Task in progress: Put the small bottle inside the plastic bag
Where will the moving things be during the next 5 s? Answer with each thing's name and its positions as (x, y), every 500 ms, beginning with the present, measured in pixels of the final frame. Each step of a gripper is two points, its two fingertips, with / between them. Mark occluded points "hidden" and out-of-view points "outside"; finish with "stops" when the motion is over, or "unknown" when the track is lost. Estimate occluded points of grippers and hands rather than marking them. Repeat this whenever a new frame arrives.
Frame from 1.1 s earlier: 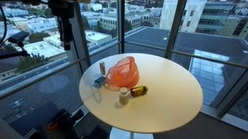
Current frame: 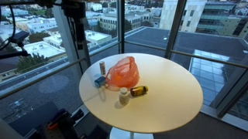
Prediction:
small white pill bottle: (124, 97) (124, 97) (124, 97) (124, 97) (124, 97) (124, 97) (124, 97) (124, 97) (124, 96) (122, 89) (119, 76)
gripper: (80, 50)/(76, 42) (97, 51)/(95, 45) (110, 63)/(109, 55) (121, 73)/(119, 64) (121, 75)/(118, 66) (124, 84)/(120, 75) (125, 95)/(121, 84) (126, 98)/(121, 88) (126, 97)/(123, 90) (123, 89)/(120, 84) (120, 73)/(117, 69)

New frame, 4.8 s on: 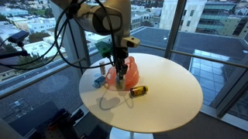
small white pill bottle: (120, 82) (118, 66) (118, 66) (119, 66) (119, 66) (120, 69) (121, 72) (121, 74) stops
gripper: (121, 79)/(118, 76) (118, 63)/(116, 60) (118, 59)/(115, 56) (118, 60)/(116, 57) (119, 64)/(117, 61) (121, 66)/(119, 63) (122, 69)/(120, 67) (122, 70)/(119, 66) (122, 63)/(117, 58) (119, 60)/(112, 55) (119, 55)/(111, 50)

